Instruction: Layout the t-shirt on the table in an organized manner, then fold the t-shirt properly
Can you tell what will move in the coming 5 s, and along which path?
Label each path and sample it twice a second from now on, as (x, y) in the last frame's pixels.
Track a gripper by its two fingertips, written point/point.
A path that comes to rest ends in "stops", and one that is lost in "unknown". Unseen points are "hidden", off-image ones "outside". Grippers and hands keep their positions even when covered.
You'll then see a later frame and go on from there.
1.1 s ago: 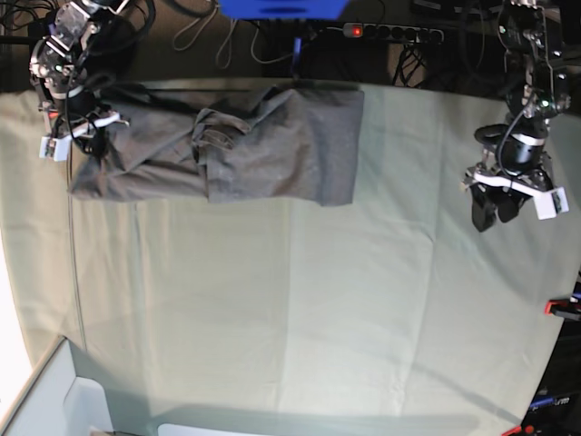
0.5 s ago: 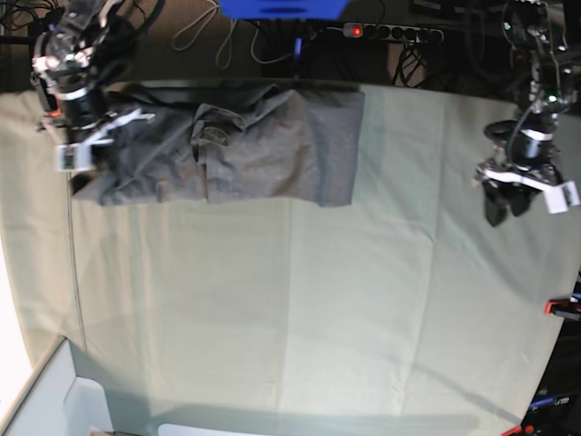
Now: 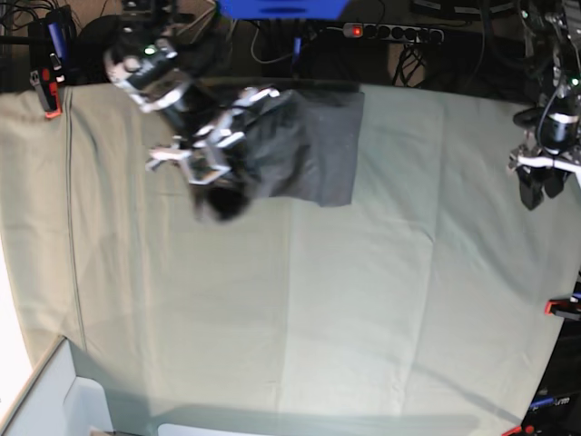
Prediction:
grey t-shirt: (277, 149) (288, 150) (289, 148) (290, 147) (290, 146) (290, 144) (290, 144) (290, 144) (284, 151) (262, 170) (228, 175)
robot's left gripper: (549, 196)/(530, 206) (572, 164)/(554, 175) (571, 163)/(554, 175) (557, 172)/(539, 183) (549, 178)/(531, 189) (547, 177)/(529, 187) (449, 175)/(415, 183) (366, 150)/(325, 150) (323, 155)/(315, 154) (298, 208)/(293, 205) (217, 209)/(214, 203)
robot's right gripper: (251, 180)/(247, 182) (337, 169)/(334, 172) (352, 153)/(335, 168) (280, 177)/(257, 194) (272, 137)/(270, 138) (326, 93)/(325, 95) (260, 135)/(259, 137) (240, 132)/(238, 133) (236, 131)/(234, 132) (172, 147)/(171, 148) (138, 151)/(136, 151)

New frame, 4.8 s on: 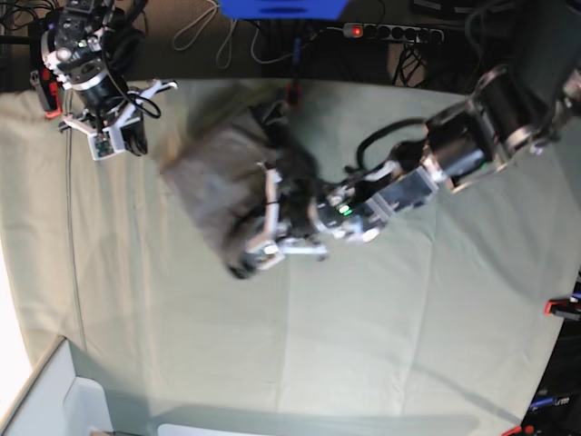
grey t-shirt: (241, 182) (210, 164) (214, 170) (216, 170) (215, 172) (216, 170) (220, 167) (219, 166) stops
robot's left gripper: (263, 219)/(259, 214) (213, 203)/(211, 196) (212, 264)/(201, 226) (369, 338)/(339, 315) (519, 230)/(488, 230) (518, 211)/(487, 211) (506, 197)/(476, 197) (505, 185)/(475, 185) (472, 137)/(472, 137) (420, 58)/(419, 58) (385, 9)/(384, 9)
robot's right gripper: (143, 151)/(142, 151) (135, 150)/(133, 150) (136, 149)/(135, 150) (204, 156)/(202, 156) (242, 144)/(240, 145) (247, 131)/(245, 132) (201, 141)/(200, 142) (186, 141)/(185, 141) (141, 119)/(139, 119) (172, 22)/(170, 22) (198, 18)/(197, 18)

